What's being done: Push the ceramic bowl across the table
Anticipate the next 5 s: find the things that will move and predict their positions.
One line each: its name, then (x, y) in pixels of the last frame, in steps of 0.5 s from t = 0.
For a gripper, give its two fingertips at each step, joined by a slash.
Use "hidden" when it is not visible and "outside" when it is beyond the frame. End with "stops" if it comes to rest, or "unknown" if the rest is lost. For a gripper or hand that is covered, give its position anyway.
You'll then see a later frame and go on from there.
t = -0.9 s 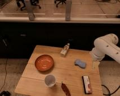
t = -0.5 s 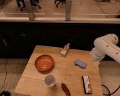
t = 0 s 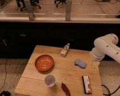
robot's right gripper: (93, 69)/(89, 56) (93, 69)/(89, 56) (93, 69)/(89, 56) (93, 69)/(89, 56) (93, 69)/(89, 56) (91, 69)/(88, 55) (85, 68)/(82, 55) (79, 67)/(75, 54) (74, 66)/(70, 53) (70, 65)/(66, 53) (67, 64)/(62, 53)

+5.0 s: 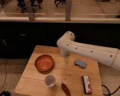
robot's right gripper: (67, 64)/(62, 53) (64, 65)/(60, 53) (63, 66)/(58, 54) (62, 66)/(57, 55) (61, 66)/(56, 56) (60, 67)/(55, 56) (59, 65)/(55, 58) (57, 64)/(55, 61) (56, 65)/(55, 65) (54, 67)/(54, 67) (53, 67)/(52, 67)

